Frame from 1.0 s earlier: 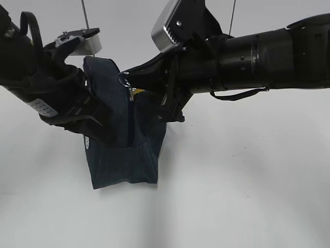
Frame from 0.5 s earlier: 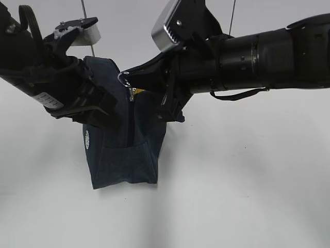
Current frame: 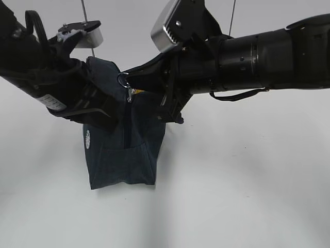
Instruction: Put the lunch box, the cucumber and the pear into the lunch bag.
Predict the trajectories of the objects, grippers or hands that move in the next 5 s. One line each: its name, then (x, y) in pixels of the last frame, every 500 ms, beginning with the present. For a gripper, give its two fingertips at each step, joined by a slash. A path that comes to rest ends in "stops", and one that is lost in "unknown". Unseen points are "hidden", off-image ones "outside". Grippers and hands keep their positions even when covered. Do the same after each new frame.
dark blue lunch bag: (123, 126) (122, 130) (123, 139) (123, 141) (123, 140) (124, 139) (129, 136) (128, 137) (128, 133) (133, 125) (134, 121)
robot's left gripper: (112, 126)/(113, 126) (108, 138)/(108, 139) (108, 164)/(109, 164) (108, 170)/(109, 171) (108, 171)/(109, 172) (108, 174)/(109, 174) (107, 174)/(107, 175) (100, 168)/(100, 169) (98, 165)/(99, 165) (104, 158)/(106, 159) (103, 127)/(116, 133)
robot's right gripper: (131, 78)/(131, 78) (129, 79)/(129, 79) (130, 81)/(130, 81) (127, 67)/(127, 67) (123, 55)/(123, 55) (128, 49)/(128, 49) (153, 48)/(153, 48) (157, 59)/(157, 59) (154, 47)/(154, 47) (156, 43)/(156, 43) (153, 40)/(153, 40)

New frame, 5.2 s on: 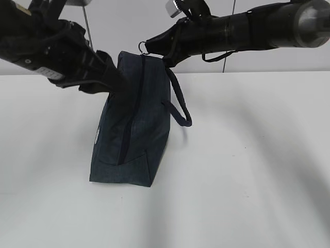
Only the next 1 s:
robot's left gripper: (112, 83)/(126, 87) (117, 65)/(130, 68) (122, 56)/(135, 58)

